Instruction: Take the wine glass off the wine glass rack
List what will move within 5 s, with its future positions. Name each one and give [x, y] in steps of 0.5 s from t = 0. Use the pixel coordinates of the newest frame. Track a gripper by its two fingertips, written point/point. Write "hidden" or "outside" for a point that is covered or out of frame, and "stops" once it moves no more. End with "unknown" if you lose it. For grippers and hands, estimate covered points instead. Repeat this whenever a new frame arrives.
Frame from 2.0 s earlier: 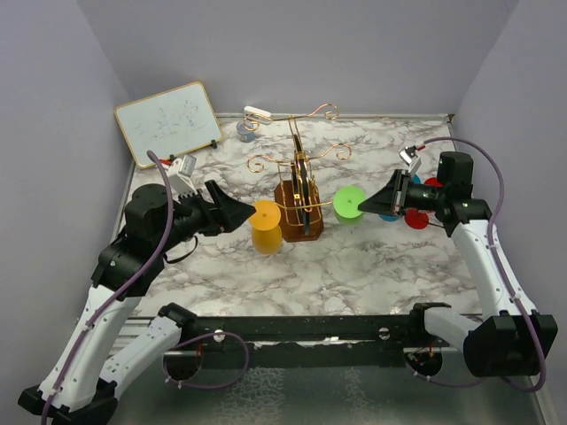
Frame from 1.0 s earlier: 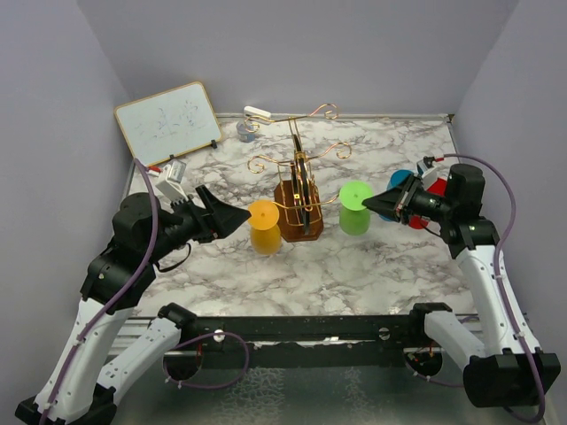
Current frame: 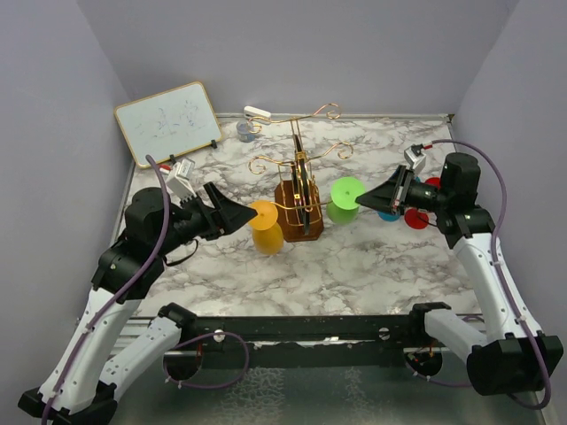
green plastic wine glass: [344, 203] [344, 225] [398, 212] [409, 152] [365, 130] [308, 155] [302, 168] [291, 178] [284, 192] [275, 207] [241, 213]
robot's left gripper: [241, 215]/[256, 211] [246, 215]/[264, 210] [256, 210]/[270, 204] [253, 214]/[265, 209] [248, 221]/[261, 215] [247, 217]/[255, 208] [241, 226]/[247, 217] [246, 229]/[251, 218] [254, 225]/[254, 224] [247, 229]/[248, 228] [213, 238]/[213, 238]
robot's right gripper: [357, 199]/[357, 200] [352, 225]/[352, 226] [394, 244]/[395, 244] [402, 178]/[403, 177] [339, 164]/[340, 162] [290, 223]/[291, 221] [290, 222]/[292, 220] [278, 230]/[279, 229] [268, 236]/[269, 235] [277, 251]/[297, 229] [327, 259]/[338, 249]

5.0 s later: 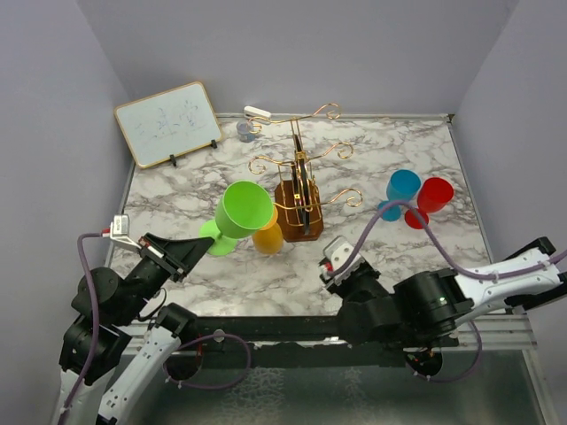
green plastic wine glass: [240, 213] [237, 222] [233, 228] [274, 213] [290, 211] [291, 208] [291, 209] [297, 203] [325, 194] [397, 170] [392, 181]
robot's left gripper: [213, 238]/[213, 238] [203, 244]/[203, 243] [198, 250]/[198, 250] [234, 224]/[235, 224] [249, 214]/[249, 214] [251, 212]/[251, 211] [250, 211]/[251, 211] [255, 207]/[256, 207] [244, 206]/[259, 205] [229, 210]/[246, 207] [222, 211]/[241, 207]
robot's right gripper: [328, 258]/[338, 248] [316, 212]/[342, 195] [312, 92]/[344, 82] [329, 190]/[337, 183] [329, 197]/[337, 189] [328, 197]/[336, 190] [330, 191]/[337, 183] [308, 204]/[313, 197] [328, 192]/[329, 192] [415, 168]/[418, 169] [424, 179]/[427, 179]

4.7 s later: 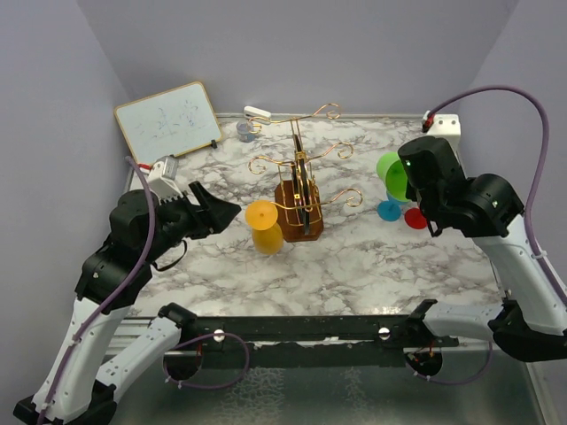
green plastic wine glass: [399, 177] [387, 184] [373, 189] [368, 197] [367, 206] stops
orange plastic wine glass: [267, 230] [267, 230] [267, 230] [267, 230] [267, 230] [267, 230] [267, 230] [267, 230] [260, 221] [258, 219] [258, 216]
robot's left gripper: [222, 210]/[240, 206] [221, 210]/[240, 206] [221, 209]/[240, 206] [219, 217]/[237, 215] [222, 227]/[241, 224] [230, 231]/[248, 227] [261, 231]/[269, 225] [264, 226]/[268, 224] [262, 223]/[263, 222] [261, 219]/[261, 218] [258, 212]/[258, 211]
robot's right gripper: [421, 177]/[423, 177] [402, 183]/[404, 183] [389, 185]/[391, 185] [384, 203]/[387, 203] [378, 203]/[389, 203] [392, 172]/[405, 172] [381, 176]/[389, 175] [381, 175]/[389, 174] [383, 174]/[390, 173] stops

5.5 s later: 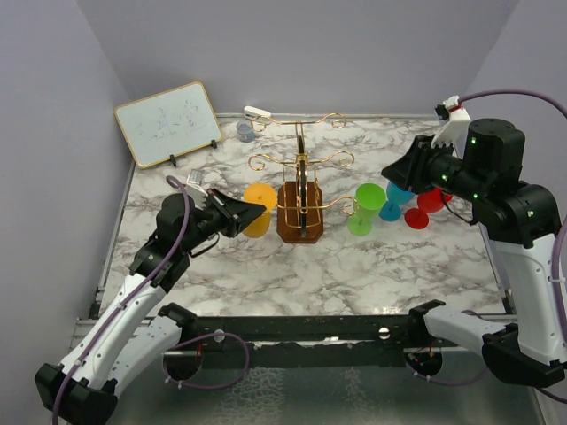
orange plastic wine glass: [258, 212] [264, 209] [274, 220] [280, 216] [289, 195] [307, 177] [325, 166] [346, 145] [363, 123] [355, 115] [330, 126]
robot's left gripper: [264, 207]/[264, 206] [269, 205]/[269, 205] [278, 219]/[278, 219] [274, 224]/[274, 224] [277, 208]/[277, 208] [306, 188]/[307, 188] [318, 195]/[318, 196] [294, 186]/[301, 187] [290, 193]/[295, 189] [290, 190]/[296, 183] [292, 184]/[298, 176]
robot's right gripper: [384, 170]/[391, 169] [373, 178]/[379, 177] [359, 192]/[364, 189] [354, 198]/[357, 195] [352, 203]/[352, 195] [327, 206]/[328, 199] [320, 197]/[321, 195] [340, 190]/[341, 189] [333, 173]/[335, 171] [330, 162]/[331, 160] [302, 180]/[303, 177]

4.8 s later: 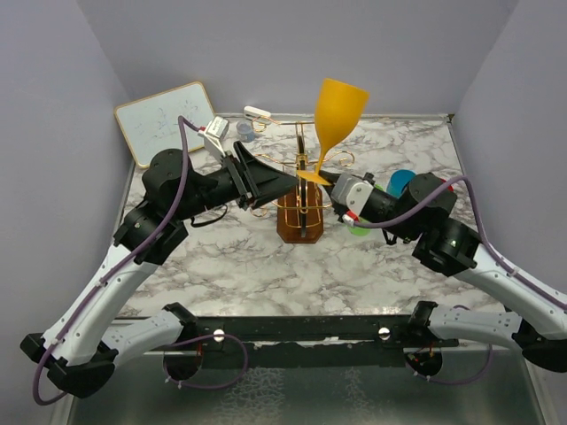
orange plastic wine glass: [335, 123] [320, 131] [331, 153] [260, 194] [253, 218] [251, 221] [259, 214] [307, 169] [443, 95] [451, 166] [420, 224]
robot's left gripper: [291, 186]/[297, 178] [293, 182]/[298, 174] [291, 186]/[292, 185] [225, 207]/[226, 207] [202, 235]/[203, 234] [206, 236]/[207, 236] [208, 235]/[215, 235] [197, 234]/[219, 230] [211, 222]/[232, 217] [222, 208]/[246, 206] [224, 204]/[248, 204]
robot's right gripper: [313, 173]/[315, 170] [299, 179]/[300, 177] [301, 193]/[309, 177] [334, 210]/[344, 194] [308, 219]/[318, 208] [284, 229]/[294, 213] [271, 217]/[273, 215] [316, 147]/[318, 146] [460, 110]/[462, 111] [465, 176]/[468, 177] [437, 231]/[439, 232]

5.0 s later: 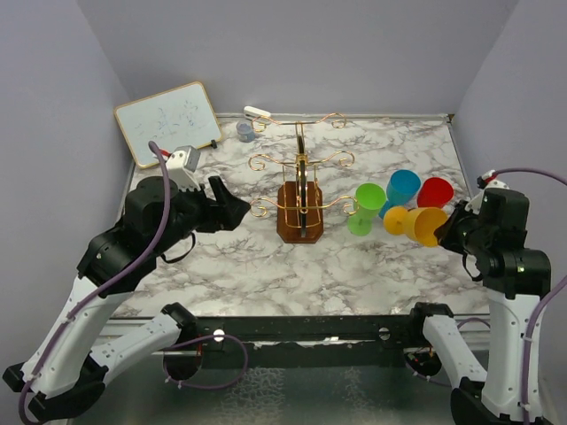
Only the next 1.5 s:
orange plastic wine glass: [420, 225] [413, 226] [404, 226] [400, 224]
robot's left gripper: [224, 204]/[248, 204] [203, 215]/[229, 216] [187, 224]/[214, 225] [179, 226]/[206, 224]
robot's right gripper: [438, 231]/[440, 231] [429, 232]/[431, 233] [419, 228]/[424, 230] [420, 206]/[431, 210]

